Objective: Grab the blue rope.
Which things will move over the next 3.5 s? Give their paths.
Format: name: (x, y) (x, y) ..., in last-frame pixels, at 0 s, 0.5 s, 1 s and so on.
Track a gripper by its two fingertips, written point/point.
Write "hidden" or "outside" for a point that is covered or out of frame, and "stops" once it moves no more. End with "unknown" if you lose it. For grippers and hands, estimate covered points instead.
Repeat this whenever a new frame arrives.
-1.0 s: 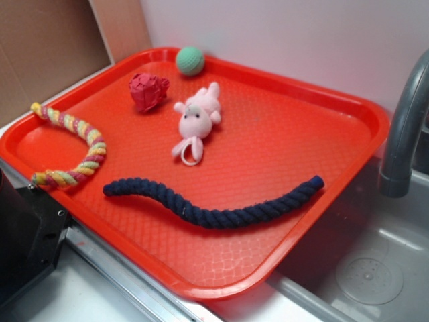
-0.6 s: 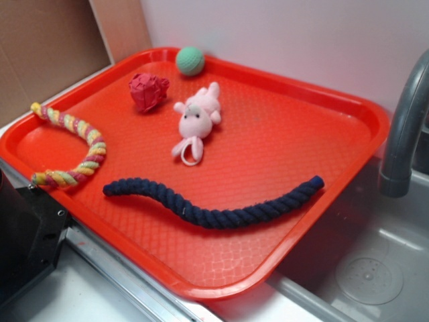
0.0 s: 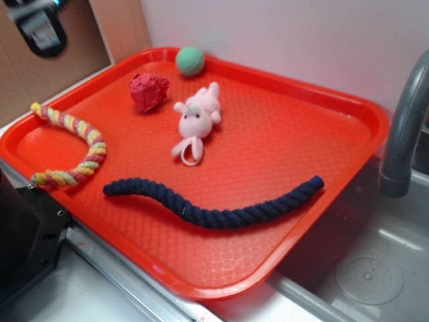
dark blue rope: (214, 217) (214, 217) (214, 217) (214, 217) (214, 217) (214, 205) (201, 172) (182, 107)
black robot gripper: (52, 56)/(90, 0) (92, 122)/(134, 62) (122, 177)/(168, 119) (133, 210)/(182, 156) (148, 230)/(196, 182) (159, 216)/(192, 184) (149, 177)/(169, 152) (159, 124)/(162, 104)

